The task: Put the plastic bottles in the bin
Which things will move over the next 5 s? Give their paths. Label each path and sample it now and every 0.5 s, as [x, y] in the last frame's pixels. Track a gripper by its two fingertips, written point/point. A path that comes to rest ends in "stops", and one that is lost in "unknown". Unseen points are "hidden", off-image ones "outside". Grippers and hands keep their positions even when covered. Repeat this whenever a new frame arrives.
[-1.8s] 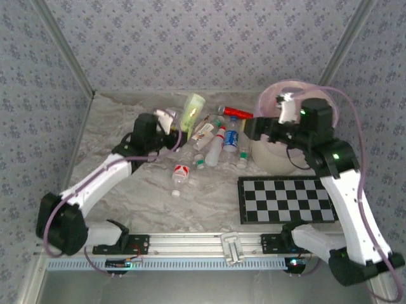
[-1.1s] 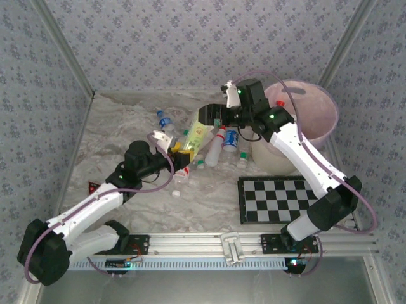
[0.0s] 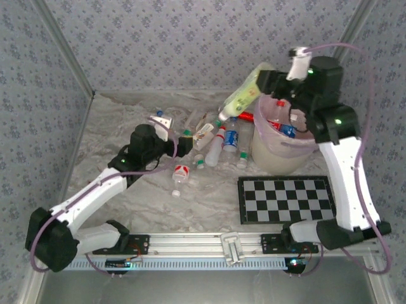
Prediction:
yellow-green label bottle: [246, 94] [288, 93] [286, 111] [278, 121] [277, 122] [275, 120] stops
robot's left gripper: [172, 132]/[191, 138] [160, 137]/[179, 133] [156, 142]/[175, 138] [155, 142]/[174, 137] [155, 144]/[174, 139] [155, 133]/[174, 125] [160, 132]/[177, 123] [165, 142]/[179, 134] [162, 134]/[174, 127] [161, 134]/[174, 126] [163, 133]/[170, 128]
robot's right gripper: [260, 74]/[274, 75] [308, 76]/[327, 77] [291, 86]/[307, 86] [276, 111]/[288, 113] [276, 115]/[291, 118] [293, 104]/[321, 110] [278, 129]/[303, 132] [273, 141]/[297, 141] [276, 142]/[301, 143] [275, 139]/[299, 140] [272, 140]/[296, 141]

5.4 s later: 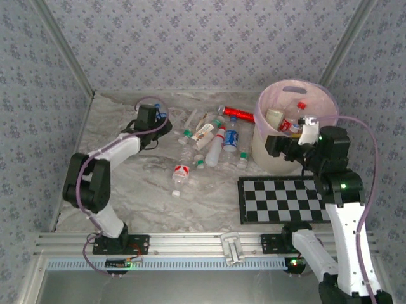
blue-label water bottle: [162, 118] [190, 121] [201, 123] [205, 123] [224, 107] [282, 109] [290, 122] [287, 130] [291, 131] [292, 130] hidden
robot's left gripper: [160, 128]/[167, 124] [182, 131]/[189, 133] [193, 134]/[200, 138] [198, 135]/[205, 138] [192, 130]/[209, 139] [171, 151]/[189, 152] [172, 173]/[190, 176] [171, 176]/[188, 180] [171, 179]/[188, 184] [171, 182]/[185, 186] [173, 178]/[182, 180]
robot's right gripper: [268, 136]/[290, 137] [209, 121]/[228, 119] [203, 111]/[219, 114] [204, 110]/[215, 113] [215, 97]/[224, 98] [290, 93]/[303, 93] [283, 114]/[294, 115] [275, 124]/[285, 126] [272, 122]/[294, 127] [284, 109]/[310, 116] [255, 119]/[275, 116]

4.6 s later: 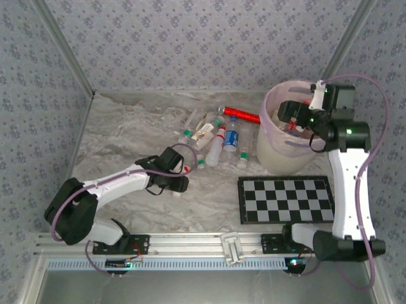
clear bottle with red label and white cap: [183, 170] [181, 162] [181, 153] [188, 144] [195, 136] [203, 127] [218, 114] [287, 94] [296, 98] [292, 114] [288, 123]
robot's left gripper: [172, 183]/[184, 185] [173, 174]/[181, 177] [172, 167]/[180, 169] [185, 149]/[192, 150] [191, 143]/[198, 146] [193, 146]/[199, 148] [186, 144]/[203, 151] [181, 149]/[200, 154] stops
robot's right gripper: [284, 109]/[310, 116] [248, 122]/[267, 117] [232, 122]/[251, 116] [210, 118]/[229, 115] [200, 109]/[216, 111] [201, 104]/[210, 106] [211, 93]/[219, 94] [303, 70]/[318, 70] [291, 78]/[306, 76] [293, 92]/[305, 92] [288, 104]/[299, 105]

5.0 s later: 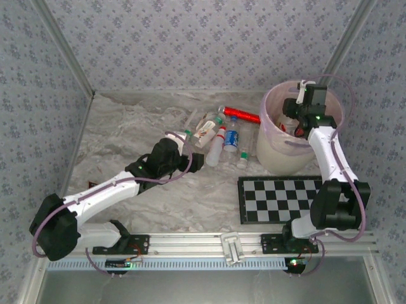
clear tea bottle with green neck band: [193, 125] [193, 124] [193, 124] [193, 124] [190, 122] [186, 120] [183, 118] [186, 116] [202, 131] [216, 125] [253, 105]
robot's left gripper: [182, 151]/[201, 156] [181, 152]/[201, 156] [176, 152]/[197, 155] [171, 132]/[186, 133] [179, 131]/[190, 132] [181, 137]/[187, 138] [177, 134]/[184, 134] [175, 133]/[183, 136] [192, 153]/[198, 158] [195, 152]/[201, 158] [186, 147]/[203, 158]
robot's right gripper: [288, 104]/[298, 106] [280, 105]/[295, 108] [285, 107]/[310, 113] [271, 115]/[291, 121] [270, 124]/[289, 127] [272, 123]/[291, 125] [273, 123]/[293, 125] [235, 118]/[251, 117] [203, 113]/[218, 114] [209, 115]/[218, 115] [270, 86]/[287, 85]

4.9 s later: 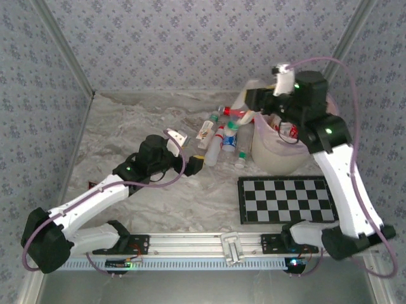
yellow-green label bottle: hidden hidden hidden hidden [278, 125] [276, 129] [276, 129] [276, 129] [270, 129] stops
clear bottle with red label and white cap: [285, 119] [285, 119] [285, 121] [286, 123] [287, 124] [291, 129] [292, 130] [292, 130] [285, 129] stops
clear tea bottle with green neck band: [245, 106] [275, 101] [279, 104] [275, 110] [277, 111] [284, 118] [285, 118] [284, 115] [267, 112] [264, 113] [264, 113]
white bin with pink liner: [292, 127] [292, 127] [292, 127] [292, 127] [292, 127] [290, 130] [290, 130] [290, 130] [284, 130] stops
white bottle with red cap: [214, 147] [214, 147] [214, 147] [214, 147] [214, 147] [214, 147] [214, 147] [214, 147] [208, 146] stops
clear bottle with green band: [243, 146] [243, 146] [243, 146] [243, 146] [243, 146] [243, 146] [243, 146] [243, 146] [237, 146] stops
robot's left gripper: [186, 146]/[203, 158] [186, 149]/[204, 160] [185, 147]/[204, 157] [185, 147]/[204, 157] [185, 148]/[203, 157] [182, 148]/[202, 156] [183, 146]/[203, 153] [185, 146]/[205, 153] [178, 145]/[198, 149] [179, 129]/[198, 134] [186, 129]/[203, 136]
robot's right gripper: [247, 92]/[261, 90] [308, 78]/[328, 80] [270, 94]/[286, 93] [275, 92]/[288, 95] [278, 93]/[291, 97] [282, 107]/[308, 113] [299, 101]/[312, 104] [293, 110]/[301, 112] [274, 107]/[283, 109] [282, 110]/[306, 117] [285, 127]/[310, 134]

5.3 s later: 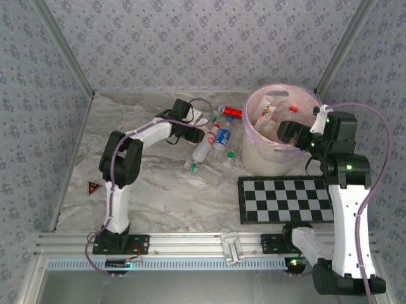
clear bottle with red label and white cap: [283, 129] [283, 129] hidden hidden hidden hidden [283, 129] [278, 129] [272, 127] [266, 127] [261, 127]
clear tea bottle with green neck band: [264, 113] [264, 113] [264, 113] [264, 113] [264, 113] [264, 113] [264, 113] [263, 114] [261, 115] [257, 115] [254, 115]
tea bottle with white label: [201, 127] [200, 123] [201, 125] [202, 127] [204, 129] [260, 105] [317, 82] [308, 99] [298, 103] [293, 105] [289, 106]
Pepsi bottle with blue cap: [222, 138] [222, 138] [222, 138] [222, 138] [222, 138] [222, 138] [222, 138] [222, 138] [222, 138] [214, 136] [205, 134]
white bottle with red cap: [205, 145] [205, 145] [205, 145] [205, 145] [205, 145] [205, 145] [205, 145] [205, 145] [205, 145] [196, 141] [187, 136]
robot's left gripper: [189, 132]/[200, 137] [186, 129]/[195, 133] [177, 130]/[187, 133] [189, 133]/[197, 138] [193, 136]/[202, 142] [189, 132]/[205, 143] [190, 139]/[206, 148] [188, 140]/[205, 148] stops
robot's right gripper: [283, 127]/[307, 134] [281, 122]/[305, 129] [229, 108]/[245, 109] [208, 101]/[224, 102] [211, 98]/[218, 99] [234, 75]/[242, 75] [328, 65]/[341, 67] [310, 79]/[322, 80] [301, 84]/[311, 84] [288, 86]/[298, 86] [295, 84]/[305, 83]

